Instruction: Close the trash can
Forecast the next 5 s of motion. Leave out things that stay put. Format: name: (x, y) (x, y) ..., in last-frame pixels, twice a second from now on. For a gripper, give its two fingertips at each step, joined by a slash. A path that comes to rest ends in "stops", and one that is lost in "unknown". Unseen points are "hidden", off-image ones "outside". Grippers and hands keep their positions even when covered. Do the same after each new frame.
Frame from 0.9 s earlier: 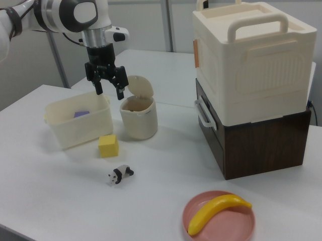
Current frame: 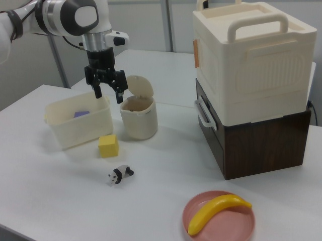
small cream trash can: (139, 111) (139, 111) (139, 111) (139, 111) (139, 111) (140, 111) (140, 112) (140, 115) (139, 117) (140, 119) (143, 120)
black robot gripper: (99, 98)/(120, 103) (105, 99)/(120, 102) (110, 99)/(120, 101) (117, 95)/(123, 97) (124, 89)/(129, 90) (131, 82)/(134, 83) (133, 84)/(136, 84) (133, 92)/(135, 92) (132, 100)/(134, 100) (133, 105)/(135, 105) (136, 107)/(138, 107)

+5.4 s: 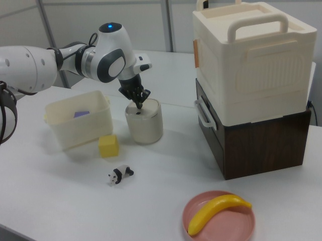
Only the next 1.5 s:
black robot gripper: (138, 108)/(140, 108) (118, 100)/(130, 102) (102, 95)/(122, 99) (94, 97)/(119, 100)

